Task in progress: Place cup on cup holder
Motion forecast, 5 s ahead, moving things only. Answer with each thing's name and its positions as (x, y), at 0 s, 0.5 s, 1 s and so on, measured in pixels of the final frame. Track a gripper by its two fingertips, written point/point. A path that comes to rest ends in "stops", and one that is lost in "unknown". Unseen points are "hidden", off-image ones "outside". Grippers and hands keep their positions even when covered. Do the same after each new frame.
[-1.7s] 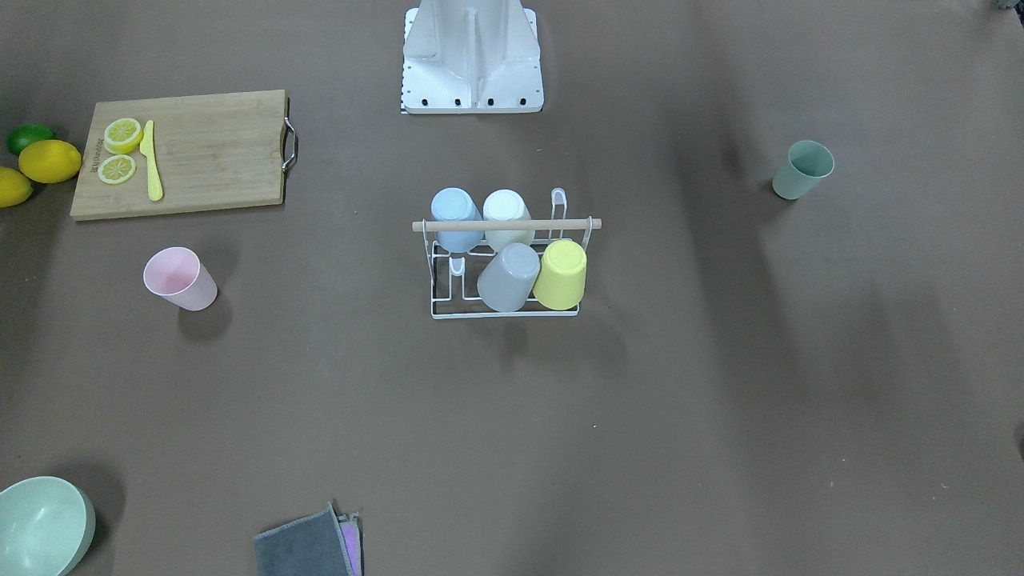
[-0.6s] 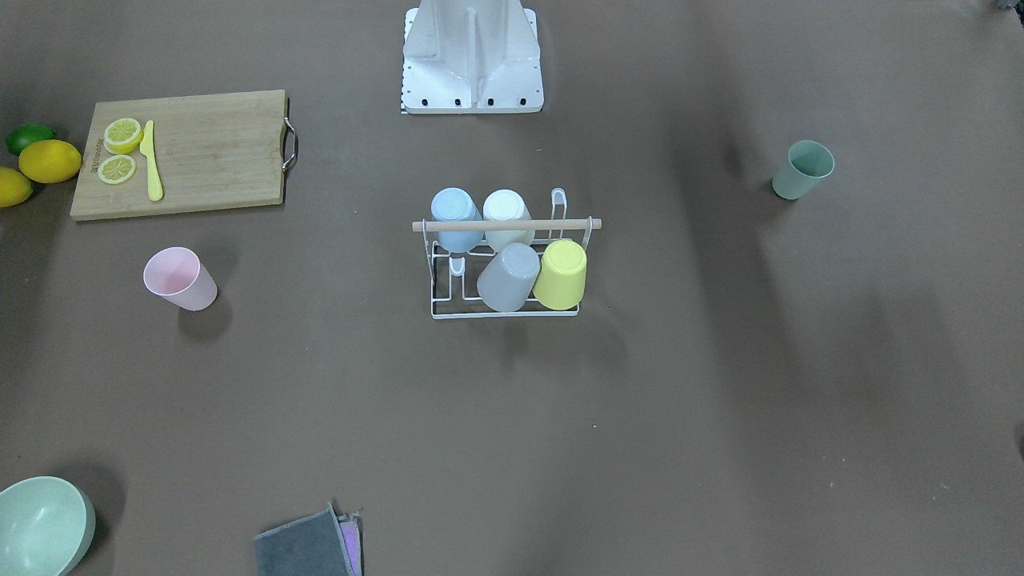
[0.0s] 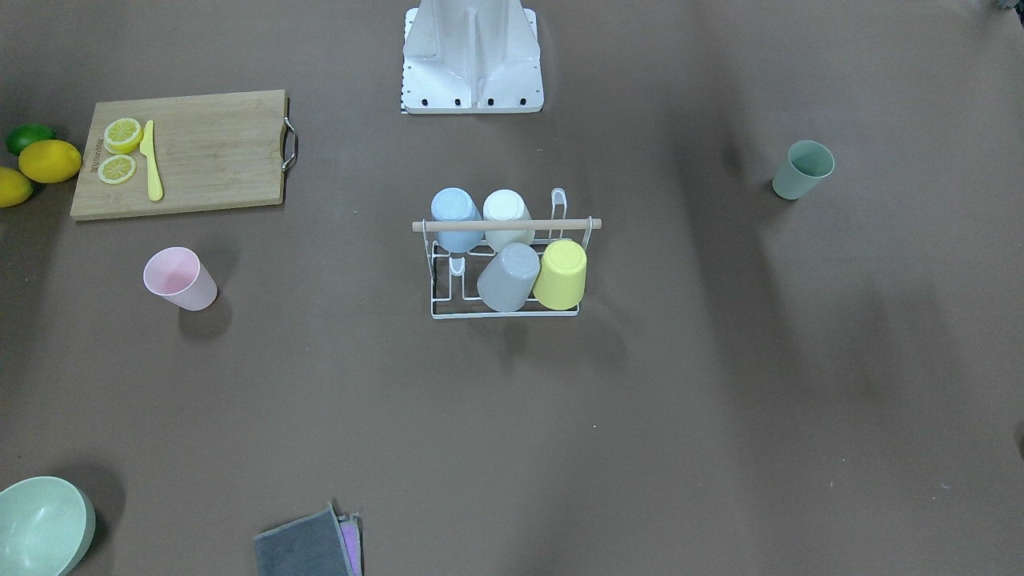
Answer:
robot's left gripper: outside outside outside outside outside outside outside outside (995, 277)/(935, 287) (965, 262)/(904, 267) (899, 253)/(842, 254)
robot's right gripper: outside outside outside outside (8, 321)/outside (112, 371)/(37, 374) (186, 363)/(115, 369) (195, 335)/(128, 345) (192, 315)/(128, 329) (202, 313)/(141, 325) (217, 299)/(157, 308)

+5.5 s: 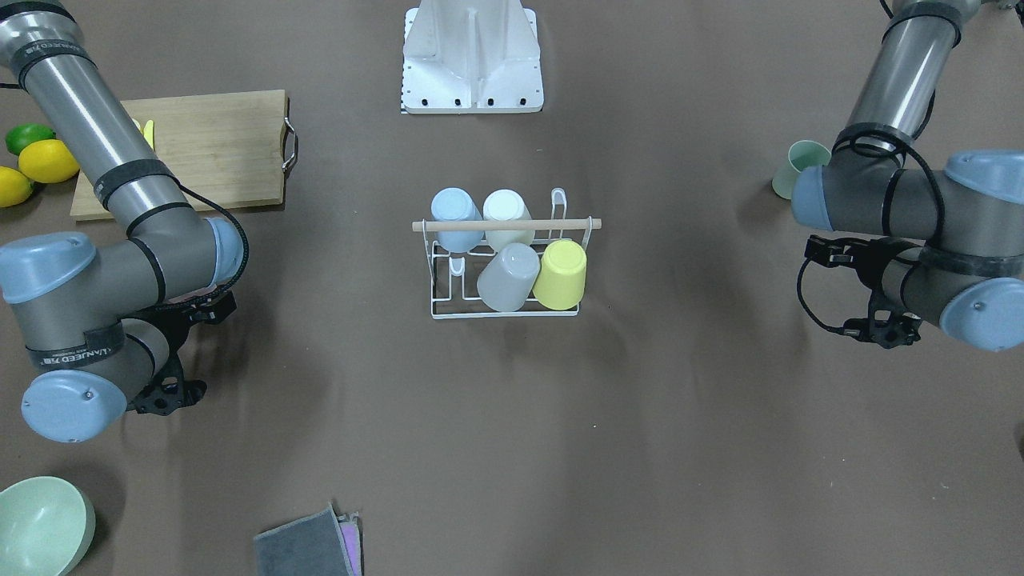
pink cup: hidden hidden hidden hidden hidden hidden hidden hidden hidden (147, 323) (122, 346)
robot's left gripper: (864, 246)/(810, 242) (851, 230)/(799, 227) (836, 217)/(785, 217) (826, 210)/(777, 209) (820, 203)/(771, 203) (818, 197)/(768, 197) (820, 193)/(770, 193) (818, 191)/(769, 191) (818, 188)/(769, 188) (816, 184)/(770, 185) (810, 182)/(771, 182)
robot's right gripper: (222, 291)/(163, 300) (221, 287)/(163, 296) (222, 286)/(164, 295) (221, 286)/(163, 293) (221, 284)/(163, 291) (220, 282)/(165, 288) (218, 279)/(176, 282) (216, 280)/(174, 284) (205, 298)/(160, 303) (195, 322)/(147, 330) (168, 353)/(114, 372)

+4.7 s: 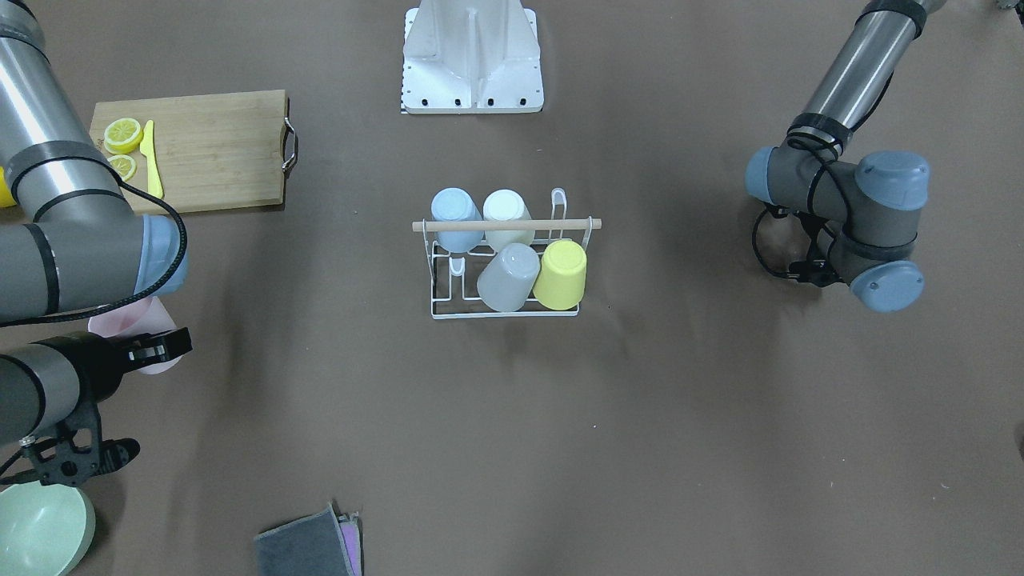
pink cup: (136, 334) (115, 351) (96, 368) (163, 362) (229, 355) (286, 320) (342, 284) (399, 248) (418, 263) (434, 282) (445, 275)
green cup: hidden hidden hidden hidden hidden hidden hidden (838, 229) (854, 274) (871, 323) (877, 348)
robot's left gripper: (814, 183)/(770, 184) (807, 180)/(772, 181) (802, 177)/(768, 179) (803, 178)/(769, 180) (805, 177)/(771, 180) (810, 180)/(776, 183) (827, 195)/(793, 199) (842, 235)/(808, 237) (841, 301)/(808, 302) (877, 337)/(845, 335) (892, 358)/(859, 351)
robot's right gripper: (185, 335)/(135, 346) (164, 359)/(108, 384) (144, 371)/(77, 408) (187, 377)/(118, 417) (283, 356)/(221, 394) (365, 305)/(311, 344) (420, 244)/(381, 288) (437, 234)/(402, 277) (447, 261)/(407, 304) (469, 278)/(430, 320) (480, 268)/(445, 308)

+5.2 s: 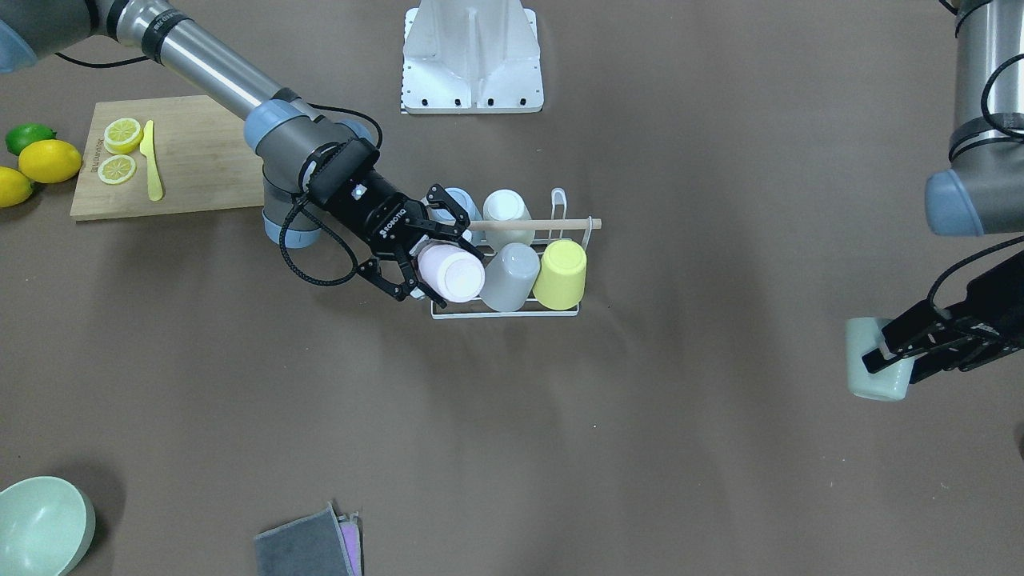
green cup: (880, 358) (853, 366) (826, 374) (767, 326) (735, 269) (697, 223) (626, 183) (584, 167) (574, 176) (564, 184) (560, 188)
robot's left gripper: (899, 375)/(864, 366) (890, 397)/(854, 382) (832, 397)/(799, 372) (764, 353)/(739, 317) (770, 295)/(750, 250) (697, 249)/(679, 202) (623, 211)/(603, 164) (591, 190)/(570, 143) (581, 191)/(560, 145) (579, 211)/(557, 169) (575, 218)/(552, 178)
robot's right gripper: (483, 264)/(448, 304) (490, 255)/(457, 295) (491, 250)/(458, 290) (492, 237)/(449, 290) (475, 242)/(427, 301) (431, 259)/(372, 325) (388, 319)/(314, 375) (306, 313)/(214, 351) (227, 286)/(134, 306) (88, 286)/outside (24, 269)/outside

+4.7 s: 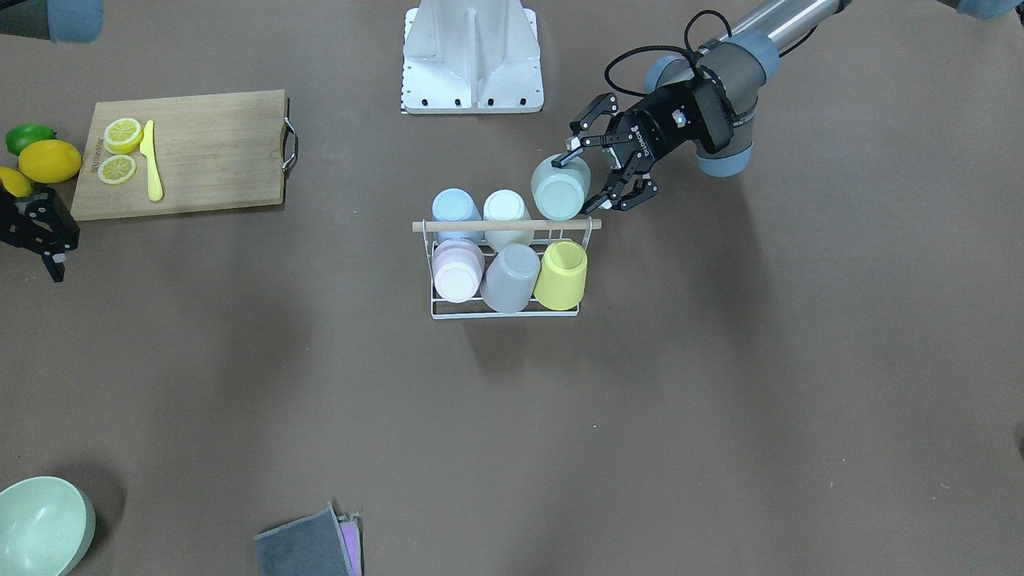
green cup: (560, 187) (561, 189) (561, 190) (562, 192) (563, 203) (564, 215) (565, 227) stops
robot's left gripper: (578, 215)/(555, 174) (574, 218)/(551, 178) (577, 218)/(554, 179) (578, 220)/(555, 180) (586, 230)/(561, 192) (586, 233)/(560, 196) (603, 232)/(571, 177) (610, 233)/(577, 177) (688, 304)/(643, 256) (792, 389)/(734, 363) (889, 422)/(826, 410)
robot's right gripper: (57, 278)/outside outside outside outside outside outside outside outside outside stops

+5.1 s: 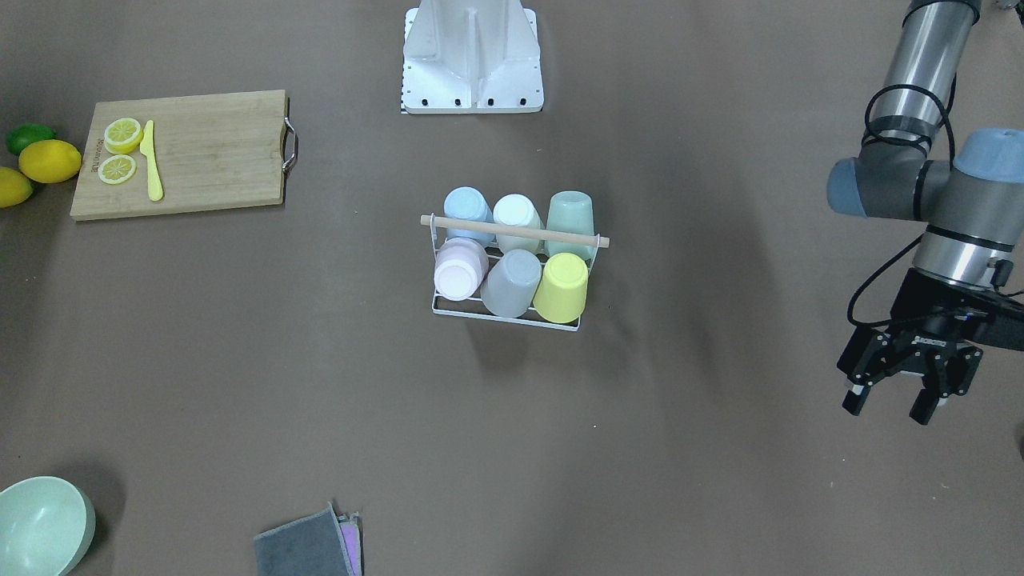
robot's left gripper: (909, 422)/(846, 413) (989, 404)/(924, 410) outside/(973, 366) outside/(1003, 330) outside outside outside/(1008, 211) outside/(995, 193) outside/(987, 165) outside/(984, 153) outside/(984, 148)

